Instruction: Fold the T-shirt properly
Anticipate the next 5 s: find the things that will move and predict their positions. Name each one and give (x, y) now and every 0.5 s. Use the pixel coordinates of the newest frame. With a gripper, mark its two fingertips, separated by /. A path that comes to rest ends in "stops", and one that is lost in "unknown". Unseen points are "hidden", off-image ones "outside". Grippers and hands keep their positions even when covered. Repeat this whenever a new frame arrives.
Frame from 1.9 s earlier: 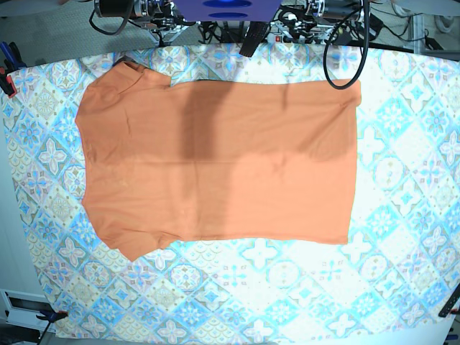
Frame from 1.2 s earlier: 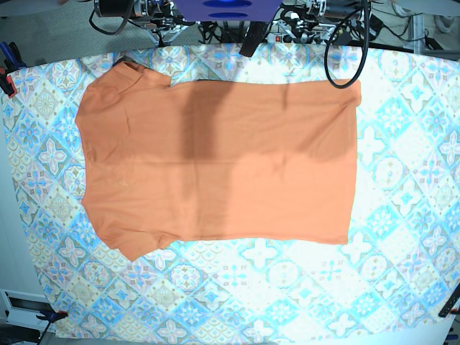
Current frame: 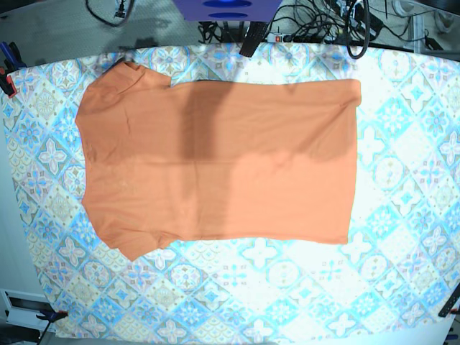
robot's left gripper: outside outside (363, 7)/(362, 6) (354, 47)/(353, 47) (362, 88)/(361, 88) (374, 100)/(363, 99) (367, 119)/(358, 116) (374, 119)/(366, 117) (398, 94)/(390, 91) (403, 91)/(394, 87) (412, 95)/(403, 91)
robot's right gripper: outside outside outside outside (76, 31)/(75, 31) (91, 62)/(86, 62) (104, 73)/(80, 72) (109, 93)/(84, 86) (108, 98)/(86, 89) (118, 83)/(99, 72) (122, 72)/(104, 60)

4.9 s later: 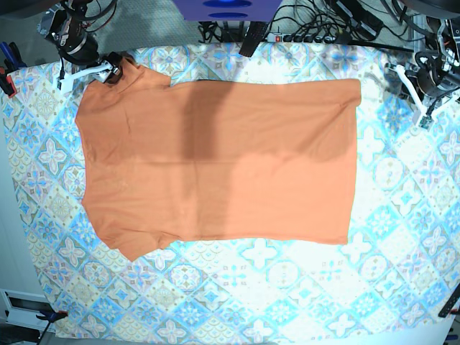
orange T-shirt: (215, 161) (215, 161) (215, 161) (215, 161) (215, 161) (214, 162) (207, 160) (199, 157) (202, 155) (208, 153) (208, 153)
robot's left gripper: (410, 91)/(401, 87) (399, 94)/(391, 89) (378, 87)/(370, 83) (360, 91)/(353, 86) (344, 99)/(337, 95) (338, 96)/(334, 93) (281, 81)/(279, 81) (286, 72)/(286, 72) (327, 76)/(327, 76) (378, 77)/(378, 76) (364, 77)/(362, 76)
robot's right gripper: (122, 72)/(104, 60) (133, 76)/(114, 65) (132, 77)/(113, 66) (131, 76)/(113, 65) (132, 74)/(114, 63) (130, 71)/(117, 64) (112, 62)/(111, 61) (114, 67)/(112, 66) stops

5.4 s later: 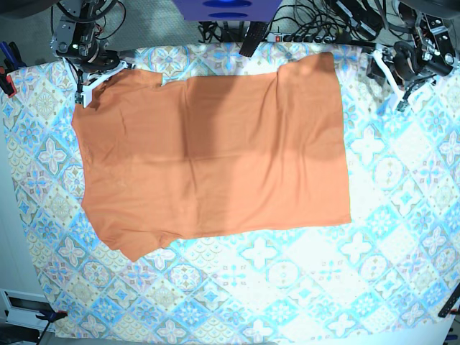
orange T-shirt: (208, 153) (208, 153) (208, 153) (208, 152) (213, 151) (223, 153) (233, 156) (238, 160) (239, 163) stops
robot's left gripper: (388, 73)/(371, 65) (348, 62)/(331, 54) (326, 73)/(310, 65) (302, 64)/(300, 63) (349, 65)/(348, 65) (362, 69)/(361, 69) (375, 98)/(374, 98) (379, 112)/(379, 112) (382, 121)/(381, 121) (383, 90)/(382, 90) (382, 110)/(381, 110)
robot's right gripper: (111, 68)/(109, 67) (108, 65)/(107, 65) (109, 65)/(108, 65) (109, 65)/(107, 65) (105, 74)/(104, 74) (103, 82)/(102, 82) (104, 91)/(103, 91) (104, 107)/(104, 107) (112, 116)/(111, 117) (111, 112)/(110, 112) (112, 112)/(111, 112)

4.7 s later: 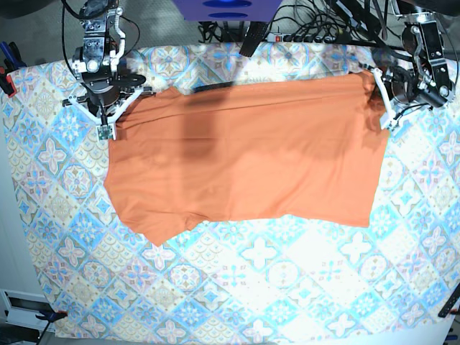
orange T-shirt: (245, 156) (239, 163) stops
robot's left gripper: (382, 84)/(382, 84) (376, 115)/(375, 115) (373, 122)/(372, 122) (374, 130)/(373, 129) (394, 131)/(381, 128) (395, 131)/(379, 128) (411, 127)/(401, 128) (415, 124)/(406, 124) (422, 155)/(414, 153) (423, 132)/(410, 126) (421, 118)/(405, 111)
robot's right gripper: (112, 111)/(111, 111) (112, 112)/(111, 112) (112, 115)/(111, 115) (118, 125)/(117, 125) (118, 124)/(113, 125) (128, 127)/(109, 131) (128, 131)/(108, 135) (123, 131)/(103, 135) (113, 148)/(93, 151) (100, 127)/(74, 126) (121, 118)/(91, 117)

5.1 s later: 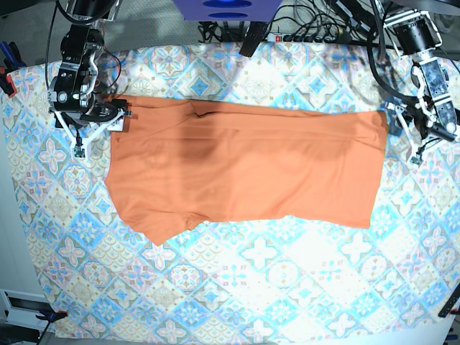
orange T-shirt: (239, 165) (239, 165) (239, 165) (239, 165) (239, 165) (237, 160) (232, 148) (237, 130) (240, 123) stops
robot's left gripper: (421, 118)/(405, 111) (418, 120)/(402, 113) (405, 126)/(389, 118) (389, 120)/(373, 112) (377, 116)/(371, 113) (372, 113)/(369, 112) (359, 90)/(356, 88) (377, 67)/(375, 65) (381, 68)/(378, 66) (384, 69)/(381, 67) (391, 72)/(382, 67)
robot's right gripper: (117, 116)/(88, 114) (126, 104)/(99, 102) (128, 105)/(101, 104) (128, 105)/(101, 103) (125, 105)/(105, 104) (115, 102)/(113, 102) (113, 77)/(110, 77) (111, 57)/(109, 57) (111, 56)/(109, 56) (108, 70)/(102, 70) (111, 67)/(89, 68)

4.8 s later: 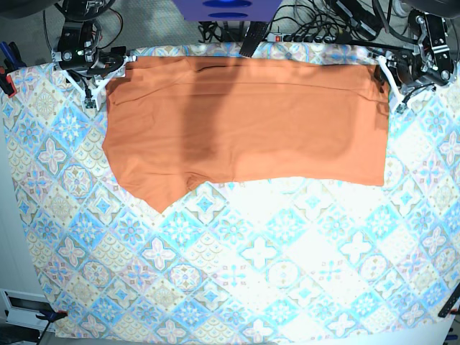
robot's left gripper: (388, 72)/(379, 67) (402, 74)/(392, 70) (403, 73)/(383, 65) (417, 105)/(396, 94) (431, 152)/(409, 143) (419, 136)/(399, 128) (425, 139)/(404, 131) (425, 153)/(404, 146) (398, 157)/(379, 153) (389, 167)/(369, 164) (380, 169)/(362, 169)
robot's right gripper: (117, 64)/(94, 65) (100, 66)/(78, 65) (101, 66)/(78, 65) (98, 87)/(75, 85) (98, 146)/(73, 147) (125, 187)/(102, 190) (158, 187)/(128, 197) (152, 186)/(122, 195) stops

